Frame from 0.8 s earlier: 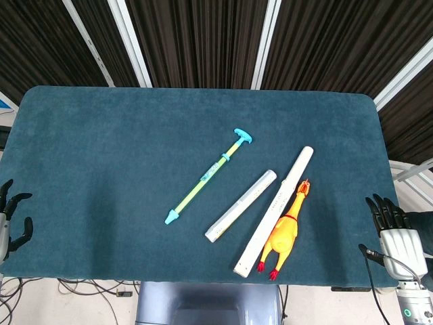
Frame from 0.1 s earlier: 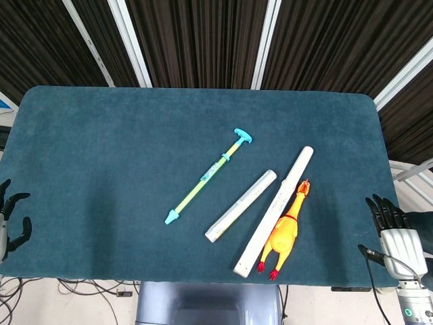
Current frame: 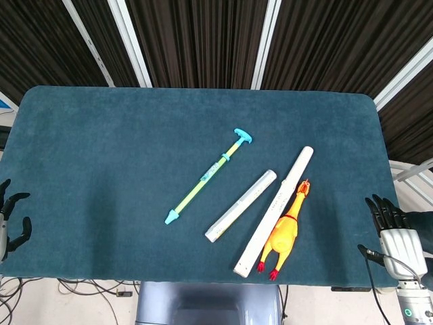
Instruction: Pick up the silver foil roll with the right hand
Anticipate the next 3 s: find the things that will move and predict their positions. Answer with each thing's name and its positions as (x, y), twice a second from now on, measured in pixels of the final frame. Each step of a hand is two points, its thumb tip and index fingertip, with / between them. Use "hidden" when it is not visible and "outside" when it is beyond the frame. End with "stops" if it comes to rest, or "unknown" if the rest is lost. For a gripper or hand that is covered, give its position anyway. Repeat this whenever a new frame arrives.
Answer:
right robot hand: (359, 246)/(367, 199) (349, 245)/(352, 196) (306, 221)/(296, 179) (265, 216)/(253, 186) (236, 218)/(229, 195) (233, 216)/(229, 200) (232, 214)/(227, 200)

